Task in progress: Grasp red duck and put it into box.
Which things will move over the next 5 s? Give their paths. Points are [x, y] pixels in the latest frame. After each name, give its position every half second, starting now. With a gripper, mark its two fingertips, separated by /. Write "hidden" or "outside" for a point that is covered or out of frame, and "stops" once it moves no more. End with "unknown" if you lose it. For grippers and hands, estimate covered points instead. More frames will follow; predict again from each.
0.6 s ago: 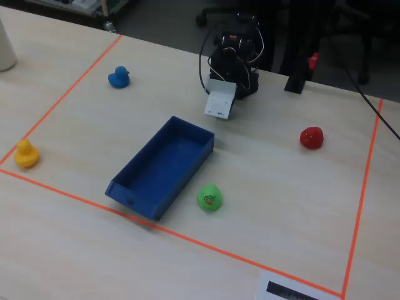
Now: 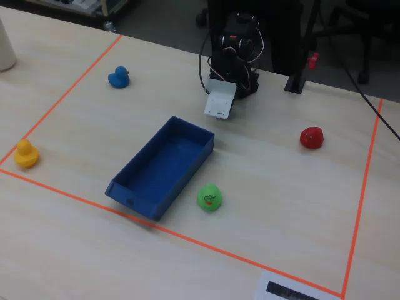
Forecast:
red duck: [312, 137] [312, 137] [312, 137] [312, 137] [312, 137] [312, 137] [312, 137] [312, 137] [313, 139] [316, 143] [320, 146]
black two-finger gripper: [217, 118]/[222, 119] [217, 118]/[222, 119] [217, 118]/[222, 119] [224, 120]/[230, 121] [243, 126]/[251, 126] [261, 133]/[271, 131] [273, 134]/[286, 131] [293, 129]/[305, 122] [300, 136]/[314, 127] [305, 141]/[319, 132] [313, 144]/[327, 134]

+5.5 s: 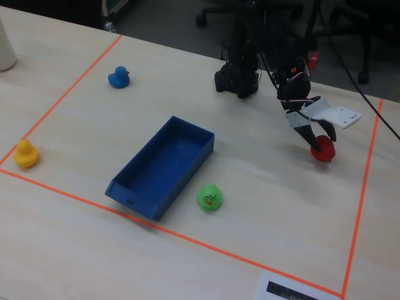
red duck: [323, 149] [317, 148] [300, 145] [219, 137] [163, 139] [180, 150] [173, 152] [166, 154] stops
black two-finger gripper: [320, 151]/[334, 141] [317, 154]/[330, 145] [300, 150]/[310, 145] [210, 138]/[224, 139] [153, 140]/[162, 143] [176, 146]/[184, 150] [192, 127]/[199, 129] [208, 107]/[214, 108] [218, 113]/[223, 114] [217, 118]/[223, 119] [217, 118]/[224, 119]

